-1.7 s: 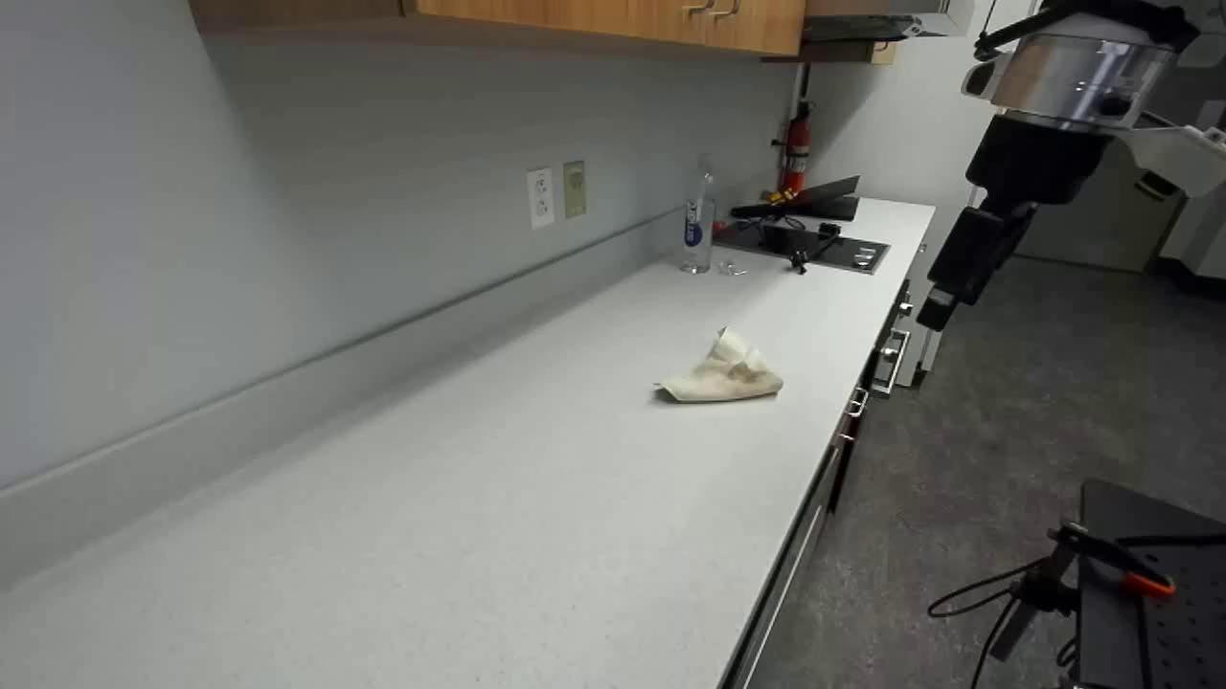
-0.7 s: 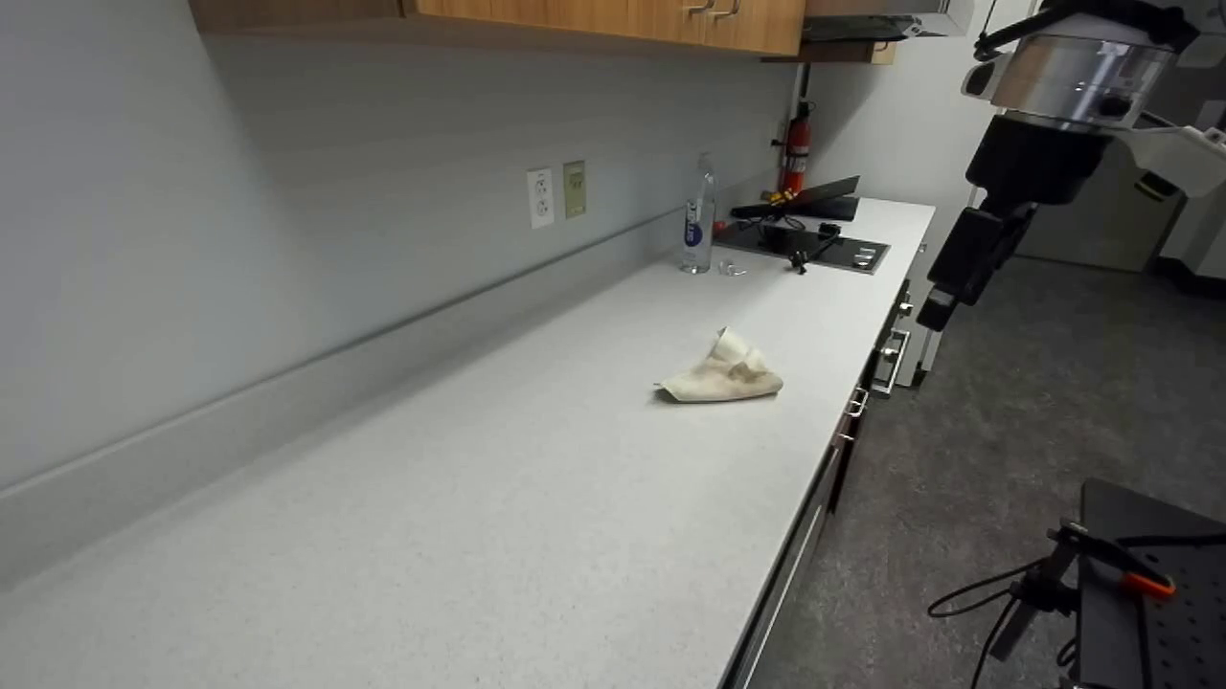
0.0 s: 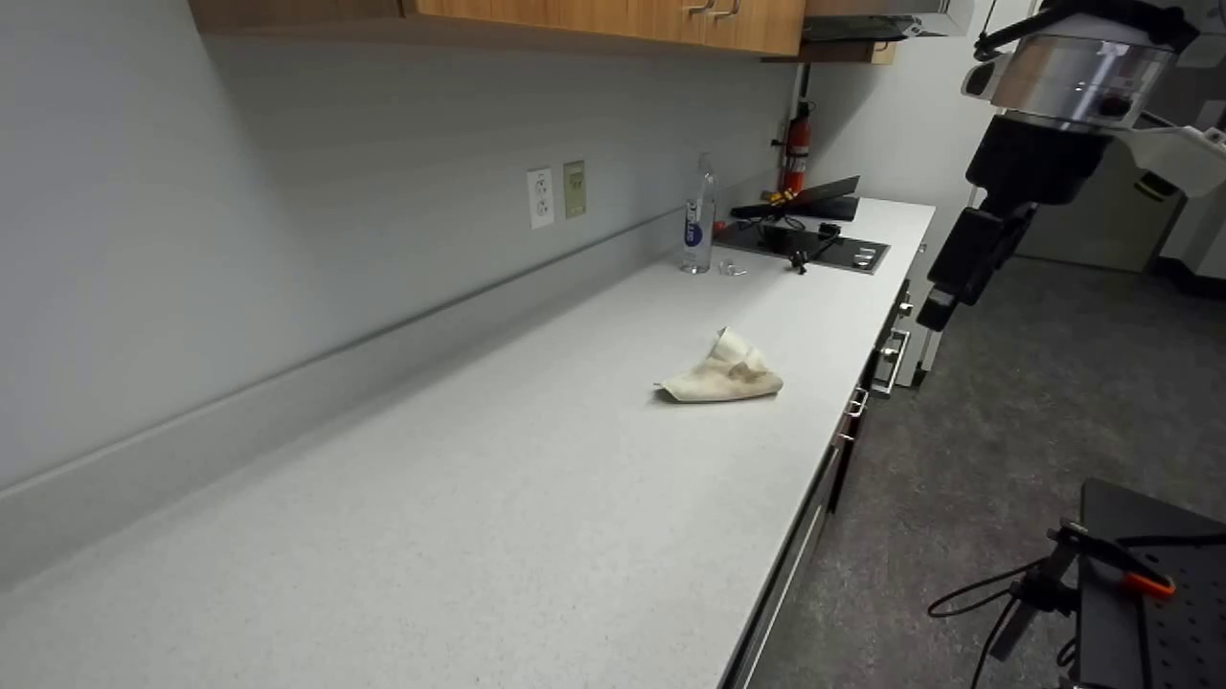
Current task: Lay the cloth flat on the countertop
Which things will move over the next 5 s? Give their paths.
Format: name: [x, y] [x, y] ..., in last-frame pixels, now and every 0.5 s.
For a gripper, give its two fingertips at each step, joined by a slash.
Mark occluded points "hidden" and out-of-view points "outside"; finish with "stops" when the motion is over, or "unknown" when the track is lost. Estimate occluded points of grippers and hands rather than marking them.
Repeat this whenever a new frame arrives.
gripper: [962, 299]/[931, 323] [963, 299]/[931, 324] [955, 295]/[919, 315] [950, 301]/[913, 322] [890, 297]/[847, 311] [857, 301]/[812, 315] [851, 306]/[804, 318] [820, 299]/[770, 306] [795, 309]/[743, 311] [773, 325]/[722, 323] [766, 336]/[718, 332]

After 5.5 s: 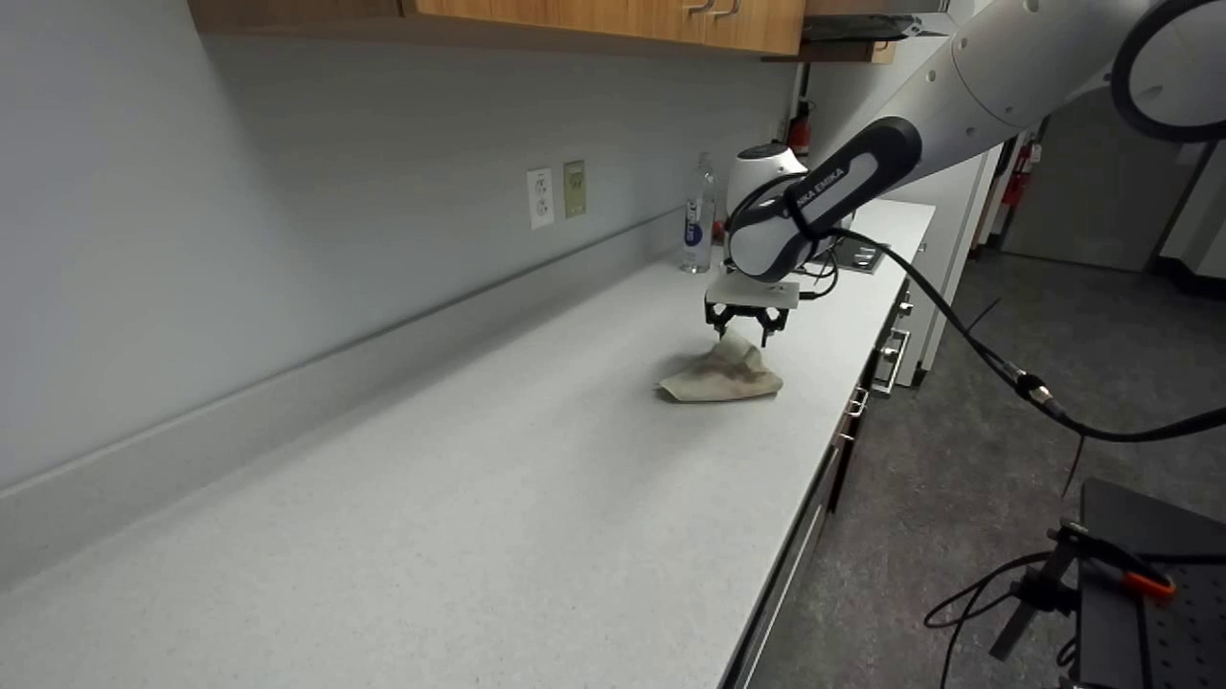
stained cream cloth: [722, 373] [724, 373] [716, 365] [672, 362] [604, 363] [606, 373] [668, 377] [721, 371] [679, 336] [612, 280] [586, 263]
gripper: [763, 343]/[725, 340] [747, 339]/[735, 338] [720, 319]/[718, 319] [658, 285]/[656, 286] [599, 274]/[597, 275] [619, 285]/[617, 286] [724, 299]/[723, 300] [783, 308]/[781, 309] [703, 245]/[702, 246] [615, 169]/[613, 170] [574, 131]/[572, 131]

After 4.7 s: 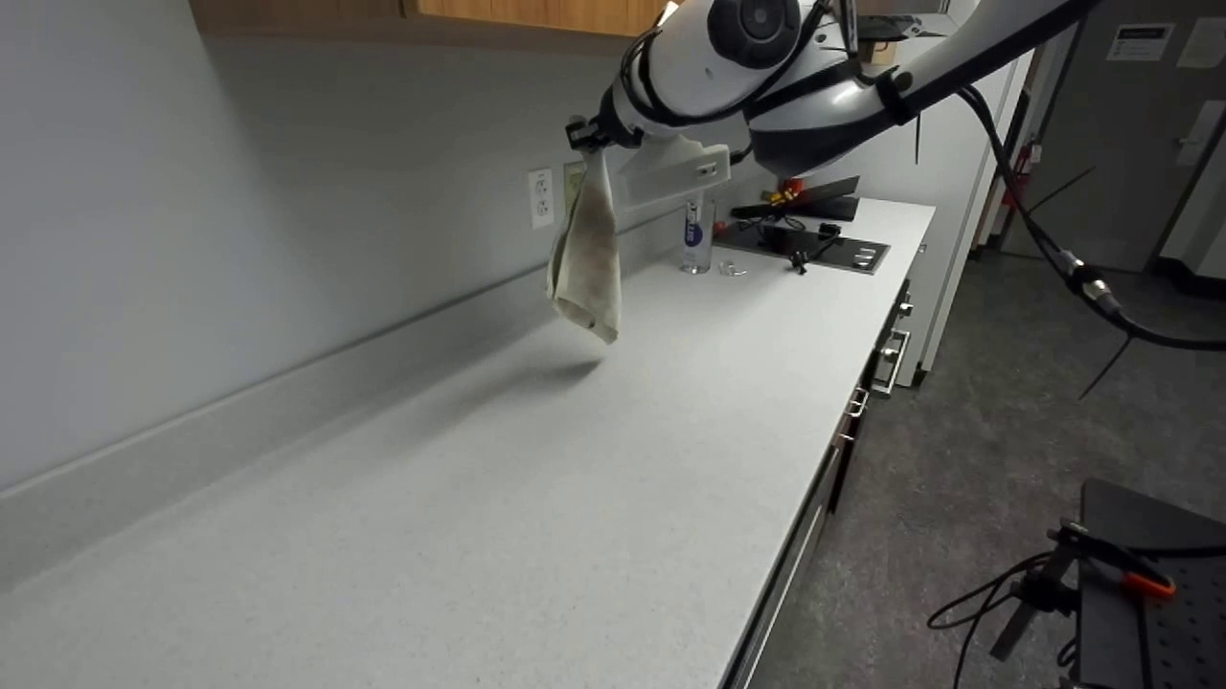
stained cream cloth: [586, 255] [586, 271] [645, 319] [708, 369] [727, 385] [735, 392] stops
gripper: [589, 142]/[588, 143] [587, 161]/[585, 161] [690, 257]/[688, 258] [779, 306]/[776, 308] [838, 323]/[807, 345] [838, 329]/[788, 357] [801, 372]/[753, 395] [770, 379]/[721, 399] [776, 384]/[723, 396] [764, 405]/[706, 401] [742, 424]/[686, 414]

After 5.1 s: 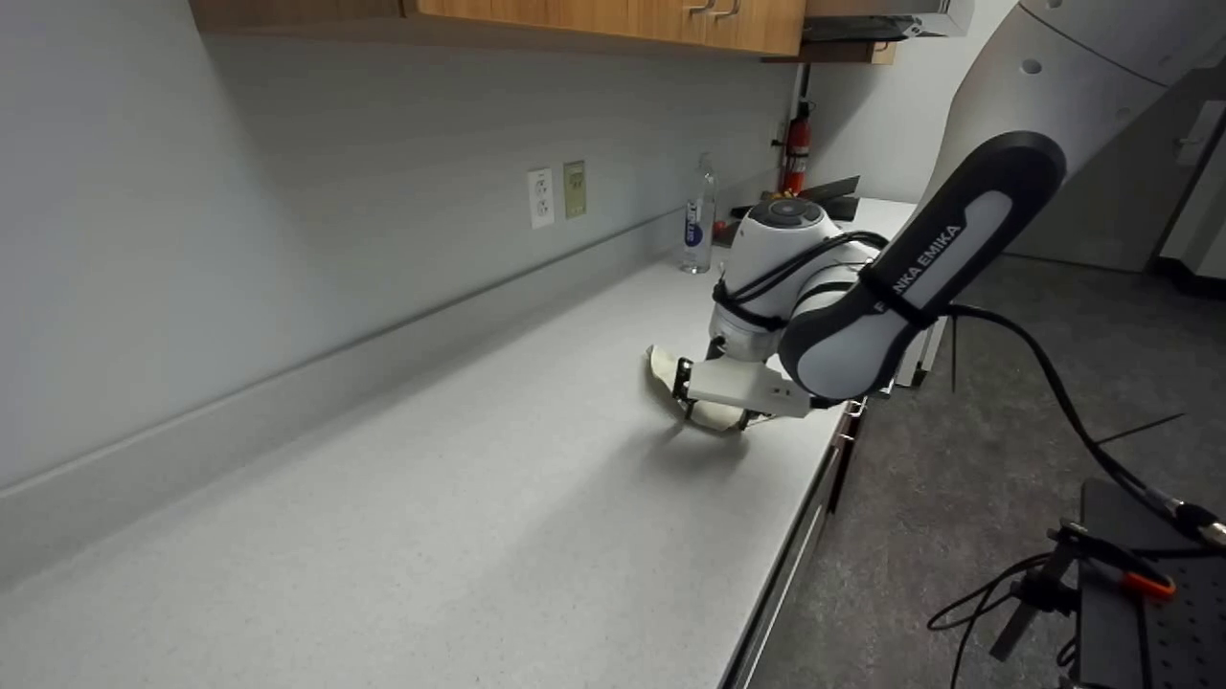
stained cream cloth: [738, 394] [738, 391] [739, 388] [741, 385] [747, 378] stops
gripper: [740, 424]/[689, 415] [727, 416]/[710, 412] [718, 412]/[714, 411] [717, 385]/[713, 384] [752, 343]/[749, 343] [763, 314]/[758, 314] [793, 310]/[758, 314] [781, 323]/[730, 326] [743, 336]/[690, 335] [726, 362]/[673, 363] [726, 366]/[673, 369]

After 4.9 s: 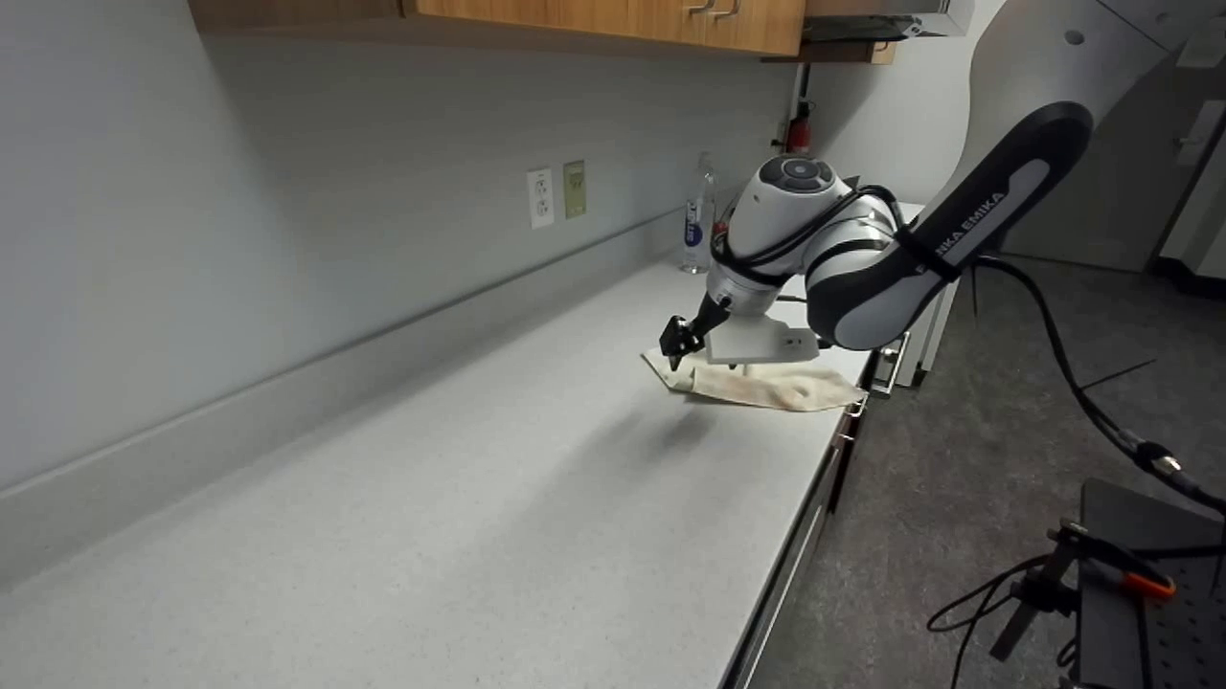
gripper: [727, 364]/[674, 366] [727, 385]/[682, 402] [728, 365]/[691, 390] [734, 363]/[697, 389] [736, 370]/[704, 401] [729, 371]/[701, 403] [724, 367]/[698, 401] [727, 361]/[702, 396] [730, 352]/[708, 390] stops

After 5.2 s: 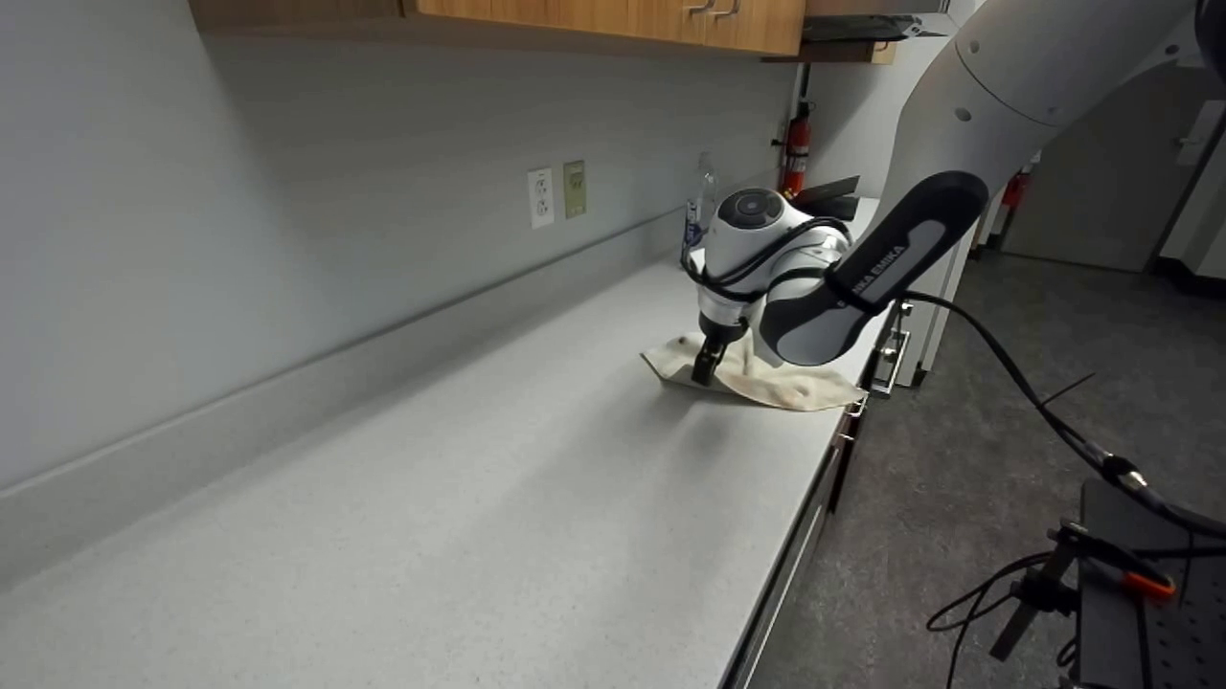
gripper: [723, 342]/[703, 381] [723, 338]/[704, 378] [724, 333]/[707, 374] [728, 337]/[712, 379] [735, 337]/[718, 379] [737, 336]/[721, 379] [735, 341]/[721, 379] [730, 357]/[725, 370] [728, 363]/[727, 364] [738, 351]/[729, 377] [745, 343]/[730, 386]

